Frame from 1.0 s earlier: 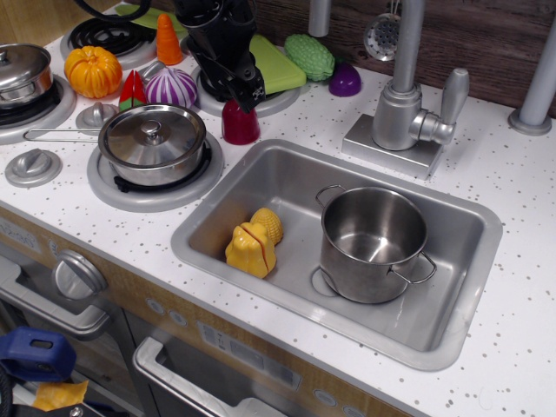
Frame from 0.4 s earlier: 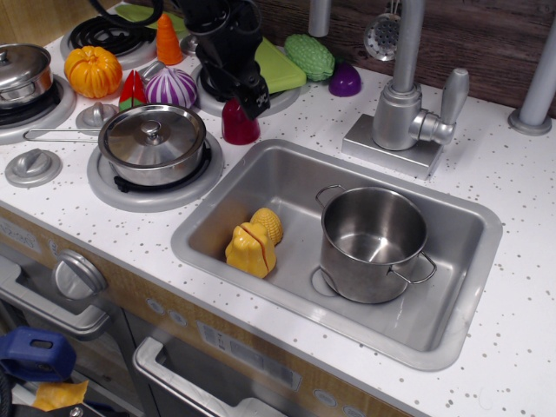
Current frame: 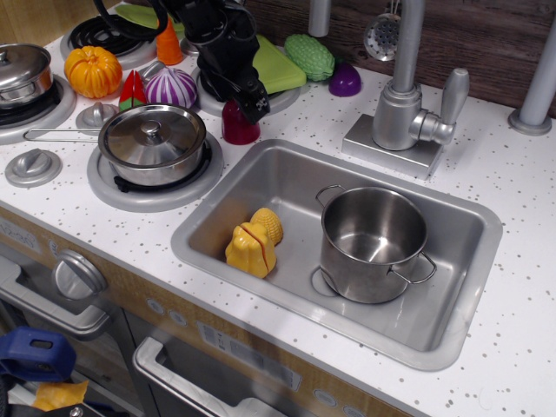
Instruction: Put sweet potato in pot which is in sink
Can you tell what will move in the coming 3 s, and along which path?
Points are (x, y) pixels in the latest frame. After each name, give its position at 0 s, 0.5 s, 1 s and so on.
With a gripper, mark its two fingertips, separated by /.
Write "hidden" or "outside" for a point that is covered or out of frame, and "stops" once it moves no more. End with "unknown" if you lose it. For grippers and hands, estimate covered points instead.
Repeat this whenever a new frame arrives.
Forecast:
dark red toy sweet potato: (241, 122) (237, 120) (237, 123) (275, 96) (337, 107) (358, 179) (352, 237)
black robot gripper: (222, 98)/(253, 121) (221, 99)/(254, 121) (224, 101)/(257, 124) (261, 80)/(299, 98) (319, 93)/(365, 105) (335, 147)/(390, 157) (329, 157)/(393, 165)

